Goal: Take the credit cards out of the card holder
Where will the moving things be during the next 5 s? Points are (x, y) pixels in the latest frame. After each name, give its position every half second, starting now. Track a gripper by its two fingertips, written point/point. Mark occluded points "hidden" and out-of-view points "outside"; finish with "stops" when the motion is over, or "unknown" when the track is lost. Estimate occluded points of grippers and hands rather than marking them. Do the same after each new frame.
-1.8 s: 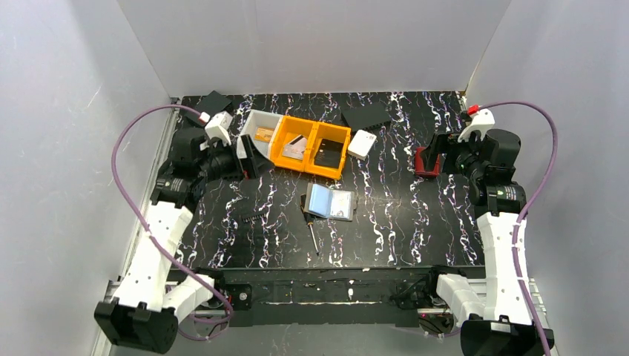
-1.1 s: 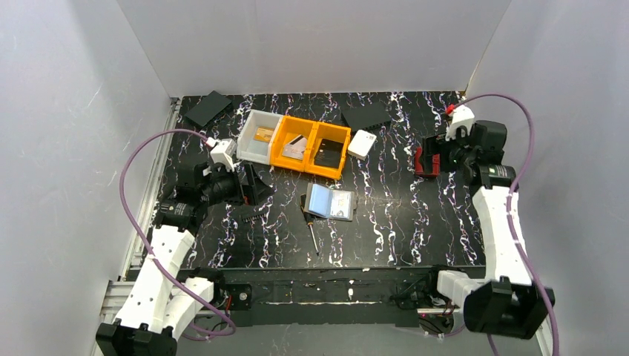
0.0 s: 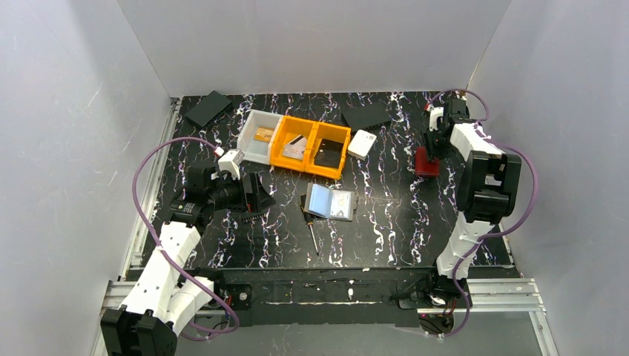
red card holder: (427, 162) (414, 175) (401, 187) (389, 200) (397, 218) (402, 226) (406, 225) (408, 227) (408, 228) (405, 226) (400, 223)
left gripper: (273, 206)/(271, 198) (294, 216)/(292, 208) (315, 227)/(313, 219) (335, 237)/(333, 229) (354, 234)/(353, 226) (364, 235)/(364, 227) (369, 238)/(369, 230) (364, 245)/(364, 237) (357, 251)/(357, 243) (361, 250)/(361, 243) (366, 250)/(365, 243)
right gripper: (433, 159)/(429, 154) (421, 175)/(416, 170) (409, 190)/(404, 185) (398, 205)/(393, 200) (423, 221)/(417, 214) (430, 224)/(422, 217) (423, 217)/(413, 212) (413, 224)/(398, 218) (406, 233)/(388, 226) (405, 225)/(392, 219) (404, 213)/(396, 211)

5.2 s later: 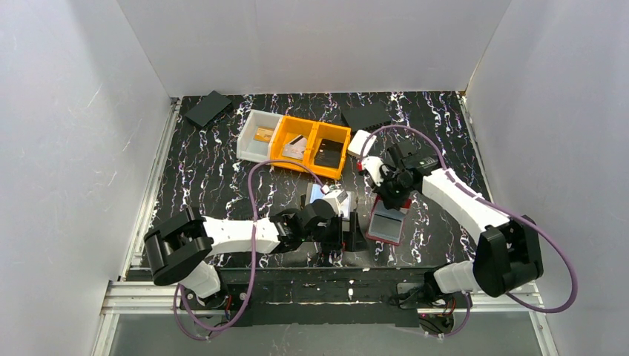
left gripper: (369, 250)/(368, 243) (366, 245)/(365, 238) (373, 237)/(371, 229) (369, 235)/(374, 224) (366, 235)/(375, 220) (366, 232)/(376, 218) (367, 227)/(378, 217) stops

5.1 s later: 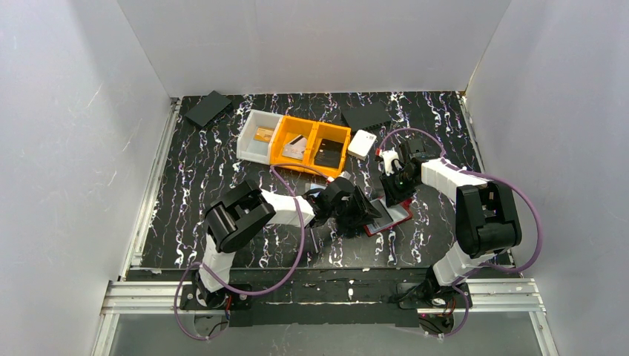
left gripper: (369, 227)/(381, 215) (370, 226)/(382, 214) (374, 221)/(385, 211) (375, 219)/(385, 209) (376, 217)/(387, 208) (380, 213)/(390, 204) (379, 212)/(387, 204) (376, 211)/(382, 205) (373, 212)/(376, 208) stops
right gripper: (396, 205)/(388, 205) (396, 205)/(388, 205) (396, 205)/(388, 205) (396, 205)/(388, 205) (396, 205)/(388, 205) (396, 205)/(388, 205) (396, 205)/(388, 205) (396, 205)/(388, 205) (407, 199)/(398, 197) (402, 209)/(385, 203) (389, 222)/(377, 216)

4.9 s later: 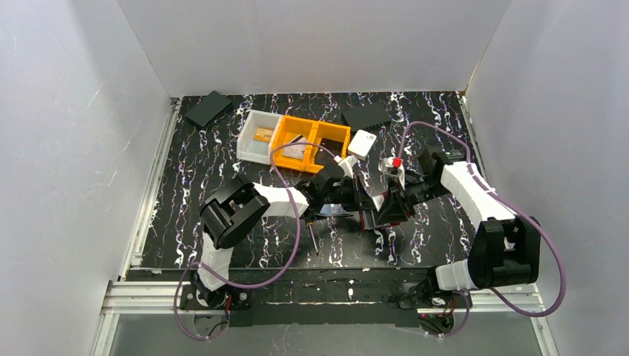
red card holder: (382, 211) (377, 211) (377, 211) (377, 211) (377, 210) (377, 209) (374, 212) (369, 213) (369, 211) (376, 210) (376, 211)
left gripper: (371, 210)/(375, 207) (369, 209)/(372, 206) (368, 209)/(372, 205) (367, 209)/(371, 205) (366, 209)/(369, 205) (364, 209)/(367, 206) stops
right gripper: (391, 221)/(378, 216) (379, 223)/(370, 216) (382, 218)/(374, 212) (389, 211)/(381, 207) (393, 206)/(385, 203) (397, 200)/(387, 192) (381, 215)/(371, 208) (369, 230)/(360, 224) (373, 220)/(365, 215) (380, 214)/(372, 209) (377, 209)/(369, 206)

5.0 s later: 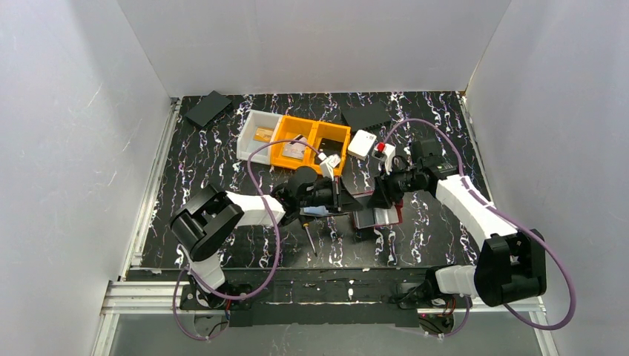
red card holder: (376, 210) (367, 217) (366, 219) (366, 221) (366, 222) (365, 224) stops
left gripper: (361, 209)/(363, 206) (351, 217)/(353, 213) (351, 218)/(353, 214) (351, 219)/(353, 216) (352, 221)/(354, 217) (353, 221)/(355, 217) (355, 221)/(357, 217) (356, 221)/(357, 217) (353, 219)/(353, 215) stops
right gripper: (377, 208)/(370, 206) (369, 215)/(364, 213) (369, 219)/(364, 217) stops

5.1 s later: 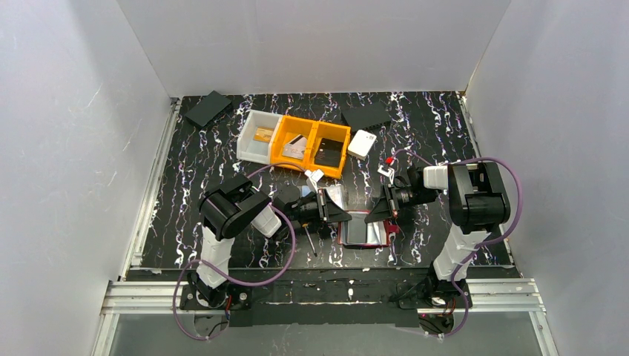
left gripper: (350, 220)/(351, 216) (344, 220)/(345, 216) (338, 226)/(339, 222) (341, 228)/(342, 224) (351, 230)/(351, 222) (352, 227)/(352, 221) (353, 226)/(353, 222) (348, 225)/(348, 221) (345, 222)/(345, 218) stops

